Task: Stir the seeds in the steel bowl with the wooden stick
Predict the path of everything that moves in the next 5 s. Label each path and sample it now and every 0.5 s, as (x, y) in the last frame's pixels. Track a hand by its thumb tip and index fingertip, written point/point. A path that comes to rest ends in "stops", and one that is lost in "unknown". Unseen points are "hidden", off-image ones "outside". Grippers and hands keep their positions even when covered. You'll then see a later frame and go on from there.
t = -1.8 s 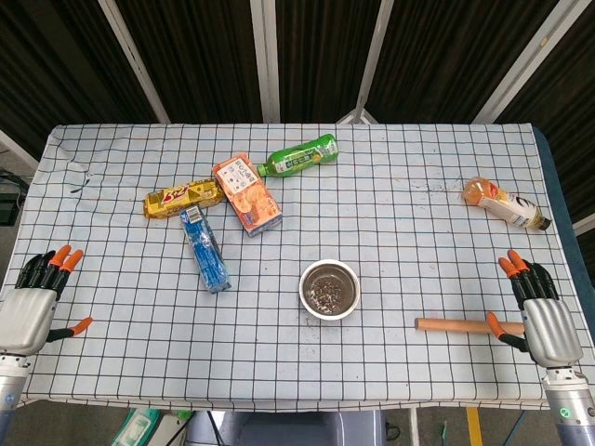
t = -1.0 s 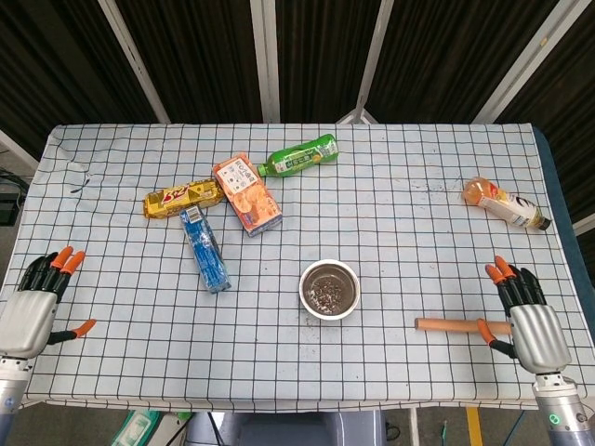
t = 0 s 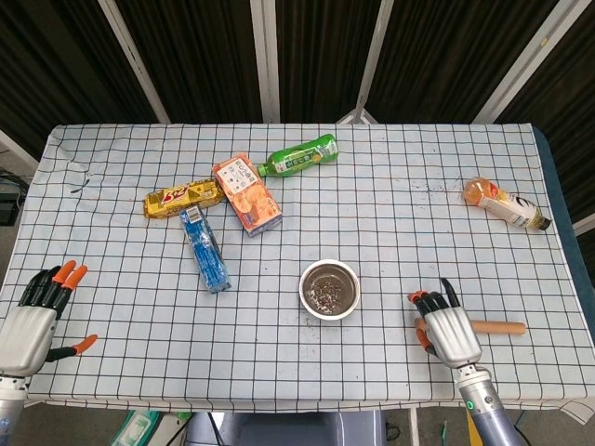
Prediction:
wooden stick: (470, 326) (470, 326) (470, 326) (470, 326) (470, 326) (469, 328) (467, 336) (456, 322) (455, 297) (457, 276) (429, 260)
right robot hand: (418, 329)/(409, 296) (424, 333)/(416, 303) (427, 331)/(421, 308) (428, 332)/(422, 310) (427, 331)/(422, 312) (425, 330)/(421, 313) (422, 326)/(418, 308) (419, 312)/(418, 294) (442, 282)/(445, 263) (464, 259)/(465, 244) (443, 248)/(439, 234)

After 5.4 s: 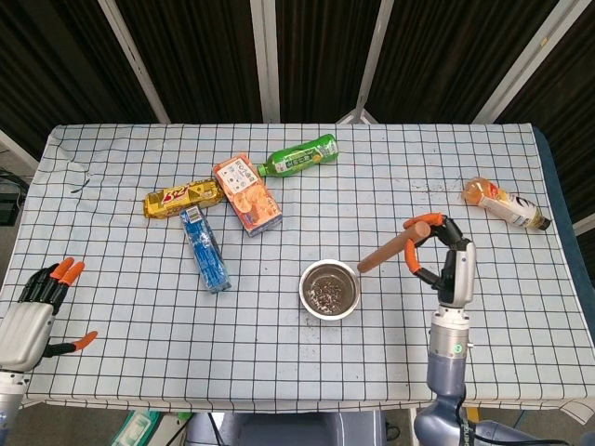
wooden stick: (393, 248) (361, 257) (349, 268) (343, 273) (343, 272) (344, 272) (346, 271) (370, 258) (424, 259) (456, 272) (462, 279)
right robot hand: (410, 241)/(404, 225) (376, 251)/(370, 236) (359, 261)/(354, 247) (348, 266)/(344, 253) (346, 266)/(343, 253) (346, 268)/(343, 254) (347, 269)/(344, 255) (371, 260)/(368, 244) (415, 264)/(413, 246) (440, 272)/(438, 258) (447, 273)/(443, 259)

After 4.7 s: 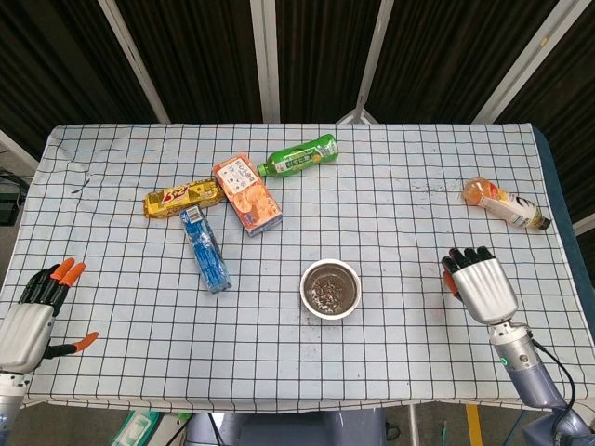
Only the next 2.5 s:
wooden stick: (461, 277) (462, 281) (462, 286) (445, 312) (429, 325) (429, 325)
left robot hand: (98, 333)/(85, 263) (98, 333)/(85, 264) (99, 334)/(85, 264) (98, 334)/(85, 264) (95, 332)/(81, 263) (85, 328)/(72, 259)
right robot hand: (445, 273)/(443, 262) (449, 273)/(442, 257) (453, 273)/(442, 243) (460, 274)/(449, 235) (468, 284)/(461, 239) (477, 314)/(487, 253)

